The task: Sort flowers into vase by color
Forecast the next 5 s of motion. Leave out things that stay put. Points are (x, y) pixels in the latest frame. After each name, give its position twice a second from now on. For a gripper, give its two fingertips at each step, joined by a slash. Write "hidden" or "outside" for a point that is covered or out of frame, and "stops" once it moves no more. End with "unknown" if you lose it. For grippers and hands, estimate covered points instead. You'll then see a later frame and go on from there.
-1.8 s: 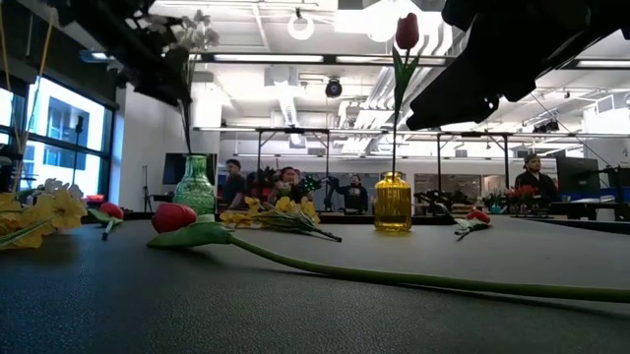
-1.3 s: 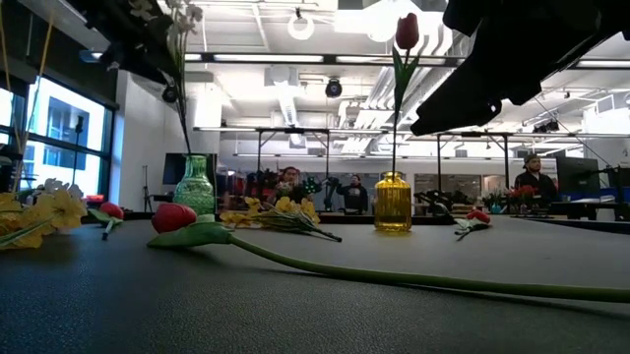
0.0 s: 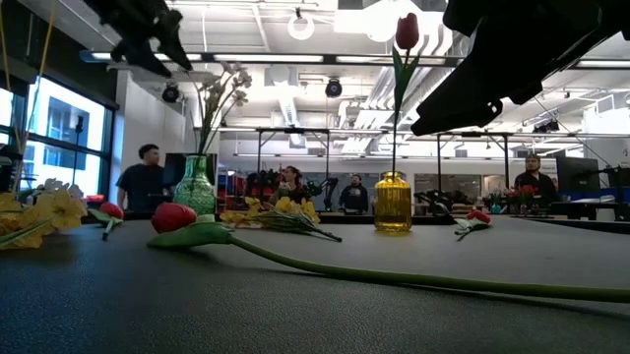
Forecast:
red tulip: (108, 217) (108, 217) (108, 217) (108, 217) (108, 217) (108, 217) (108, 217) (108, 217) (110, 219) (117, 219) (126, 218)
left gripper: (170, 76)/(191, 69) (171, 75)/(190, 63) (172, 74)/(188, 57) (164, 97)/(181, 78) (118, 121)/(146, 105) (110, 141)/(146, 137) (104, 192)/(141, 189) (69, 202)/(130, 204) (60, 209)/(121, 218) (69, 216)/(129, 224) (113, 227)/(156, 217)
right gripper: (412, 133)/(416, 112) (409, 133)/(411, 110) (405, 133)/(406, 109) (403, 157)/(404, 135) (400, 182)/(399, 165) (394, 187)/(394, 175) (394, 187)/(394, 175) (393, 186)/(392, 168) stops

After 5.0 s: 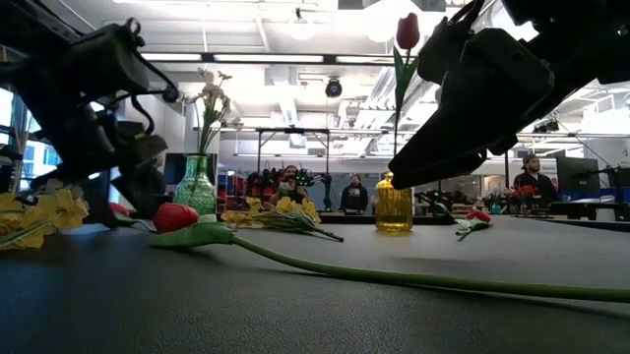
green glass vase: (195, 189) (195, 189) (226, 189) (258, 190) (273, 190) stops
white flower bunch: (208, 120) (208, 120) (238, 120) (268, 120) (295, 122) (296, 119) stops
red tulip: (126, 218) (126, 218) (159, 182) (191, 145) (211, 117) (216, 87) (236, 33) (274, 21) hidden hidden hidden
left gripper: (113, 227)/(156, 217) (113, 222)/(154, 216) (157, 184)/(183, 179) (200, 147)/(212, 141) (225, 119)/(229, 112) (230, 87)/(233, 79) (253, 25)/(256, 15) (285, 11)/(290, 4) (307, 38)/(310, 24) (288, 75)/(289, 56) (259, 81)/(259, 60)
right gripper: (392, 186)/(389, 167) (392, 186)/(389, 167) (388, 152)/(397, 125) (385, 118)/(406, 83) (367, 118)/(382, 82) (357, 109)/(365, 71) (351, 76)/(353, 39) (375, 31)/(364, 11) (403, 13)/(394, 0) (444, 5)/(442, 0) (447, 14)/(448, 12)

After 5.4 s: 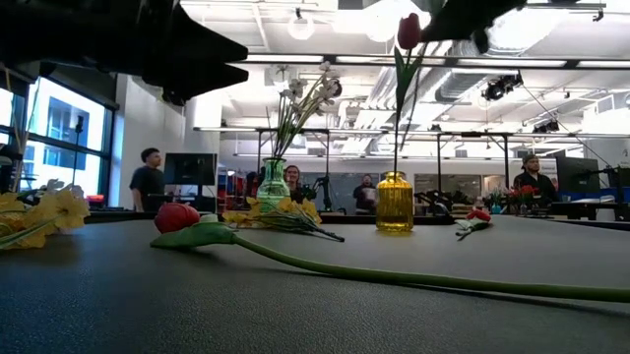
red tulip: (425, 44) (407, 77) (408, 57) (390, 94) (363, 113) stops
white flower bunch: (44, 203) (44, 203) (44, 203) (44, 203) (44, 203) (44, 203) (44, 203) (44, 203) (59, 209) (73, 210) (131, 126)
left gripper: (248, 76)/(247, 52) (248, 76)/(247, 52) (248, 76)/(247, 52) (247, 77)/(247, 53) (240, 82)/(245, 58) (212, 78)/(219, 58) (113, 102)/(129, 90) (0, 148)/(15, 133) (0, 211)/(20, 202) (0, 216)/(20, 206) (116, 119)/(127, 110)
right gripper: (421, 39)/(422, 32) (406, 74)/(407, 65) (409, 48)/(411, 41) (388, 87)/(387, 78) (411, 84)/(400, 72) (470, 98)/(462, 80) (488, 125)/(484, 116) (462, 136)/(459, 129) (433, 96)/(443, 69) (429, 86)/(437, 56) (422, 87)/(430, 61)

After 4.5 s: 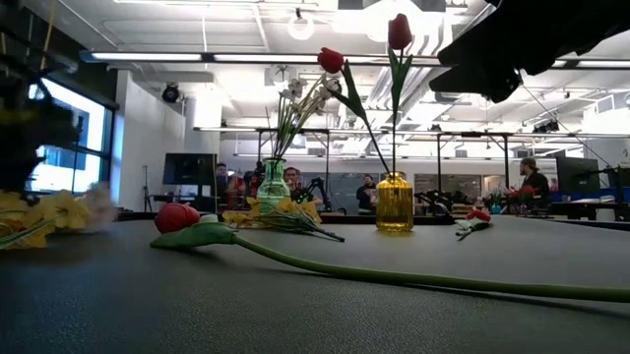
white flower bunch: (296, 116) (296, 116) (296, 116) (296, 116) (296, 116) (296, 116) (296, 116) (295, 116) (291, 116) (285, 115) (282, 114)
white flower bunch: (73, 210) (131, 126) (181, 72) (221, 65) (261, 57) (269, 62) (269, 69) (270, 71) (270, 69) (270, 71) (271, 81)
left gripper: (0, 216)/(20, 206) (116, 119)/(127, 110) (197, 59)/(202, 50) (227, 55)/(231, 46) (257, 50)/(259, 42) (264, 58)/(266, 51) (266, 70)/(267, 63) (267, 73)/(269, 67) (268, 72)/(270, 66) (268, 75)/(270, 69) (272, 84)/(272, 78)
right gripper: (429, 86)/(437, 56) (422, 87)/(430, 61) (415, 88)/(423, 63) (410, 86)/(416, 61) (406, 85)/(409, 59) (404, 81)/(407, 54) (403, 77)/(407, 47) stops

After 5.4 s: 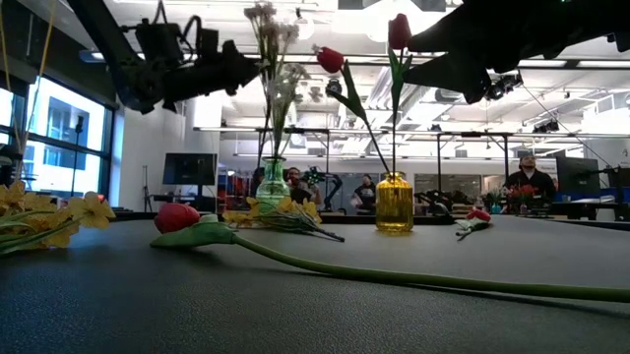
white flower bunch: (268, 67) (268, 51) (274, 77) (279, 111) (269, 116) (269, 116) (269, 116) (269, 116) hidden hidden hidden
red tulip: (345, 267) (345, 267) (345, 267) (345, 267) (345, 267) (345, 267) (345, 267) (344, 268) (342, 273) (340, 277) (413, 130)
left gripper: (263, 70)/(264, 63) (264, 52)/(265, 45) (275, 76)/(277, 69) (276, 112)/(276, 104) (264, 118)/(270, 111) (233, 109)/(238, 100) (202, 100)/(206, 89) (173, 96)/(177, 84) (154, 112)/(159, 102) (135, 128)/(141, 119) (182, 127)/(188, 116)
right gripper: (403, 76)/(407, 45) (403, 76)/(407, 45) (403, 76)/(407, 45) (403, 77)/(407, 45) (403, 78)/(407, 45) (393, 116)/(398, 89) (384, 154)/(390, 132) (361, 192)/(367, 175) (280, 230)/(281, 214) (199, 268)/(195, 253) (346, 123)/(344, 109)

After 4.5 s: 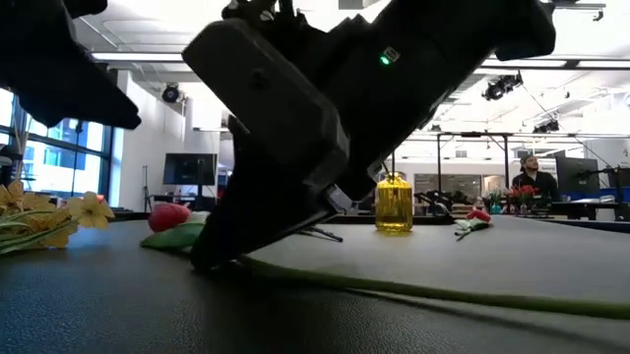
red tulip: (340, 277) (413, 130) (482, 15) (472, 2) (454, 4) (460, 5) (411, 10) (385, 28) (369, 42) (367, 47) hidden
left gripper: (135, 128)/(141, 119) (182, 127)/(188, 116) (266, 147)/(269, 134) (330, 8)/(338, 0) (330, 0)/(338, 0) (332, 0)/(339, 0) (369, 0)/(376, 0) (373, 39)/(379, 33) (373, 66)/(379, 56) (359, 99)/(365, 90) (342, 139)/(346, 133)
right gripper: (199, 268)/(195, 253) (346, 123)/(344, 109) (461, 0)/(459, 0) outside outside outside (399, 0)/(399, 0) (382, 9)/(383, 4) (371, 9)/(373, 4) (376, 5)/(377, 1) (385, 13)/(384, 3)

